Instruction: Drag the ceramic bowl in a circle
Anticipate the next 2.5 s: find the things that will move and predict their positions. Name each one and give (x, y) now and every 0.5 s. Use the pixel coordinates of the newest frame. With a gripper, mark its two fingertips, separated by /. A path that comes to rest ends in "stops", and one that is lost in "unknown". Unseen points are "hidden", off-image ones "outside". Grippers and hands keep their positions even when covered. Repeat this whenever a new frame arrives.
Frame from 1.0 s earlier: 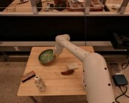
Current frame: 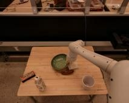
green ceramic bowl: (60, 62) (50, 71) (44, 67) (47, 64) (54, 62) (62, 61)
robot's right gripper: (68, 64)/(68, 63) (60, 72)/(59, 72) (51, 69)/(50, 69) (56, 59)/(55, 59) (65, 59)/(65, 59) (72, 63)/(71, 63)

